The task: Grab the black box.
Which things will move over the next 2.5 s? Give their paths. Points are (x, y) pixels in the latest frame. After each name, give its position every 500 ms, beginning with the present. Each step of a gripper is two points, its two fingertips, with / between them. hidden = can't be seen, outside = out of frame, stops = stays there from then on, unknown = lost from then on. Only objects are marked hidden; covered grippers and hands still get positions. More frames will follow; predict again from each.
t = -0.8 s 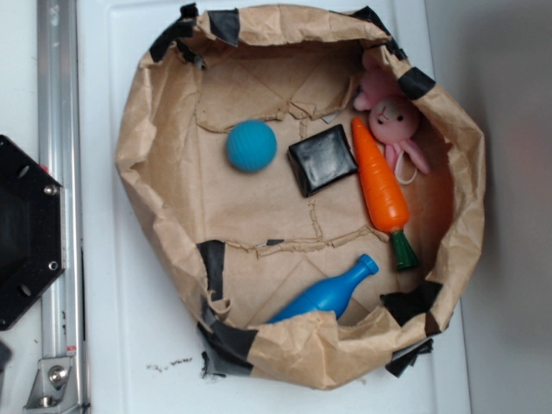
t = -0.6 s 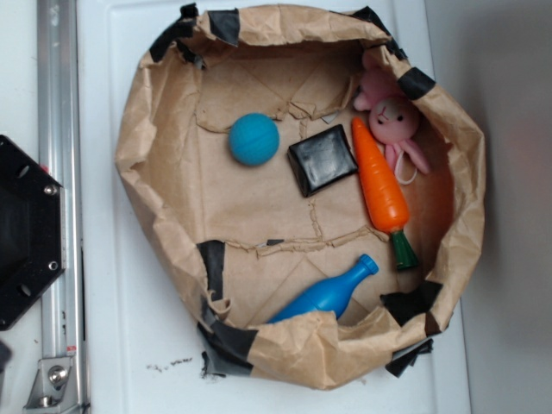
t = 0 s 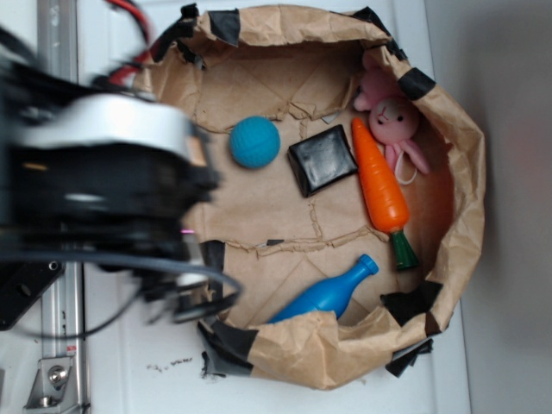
blue toy bottle: (317, 299) (321, 302) (322, 303) (322, 303) (318, 299) (302, 289)
orange toy carrot: (382, 191) (382, 191) (382, 191) (382, 191) (394, 193) (394, 196)
black box: (323, 160) (323, 160) (323, 160) (323, 160) (333, 160) (333, 164)
black robot gripper: (160, 243)/(161, 173) (226, 220)/(228, 148) (246, 180)/(253, 111) (286, 166)/(294, 98) (341, 179)/(349, 112) (335, 186)/(345, 121)

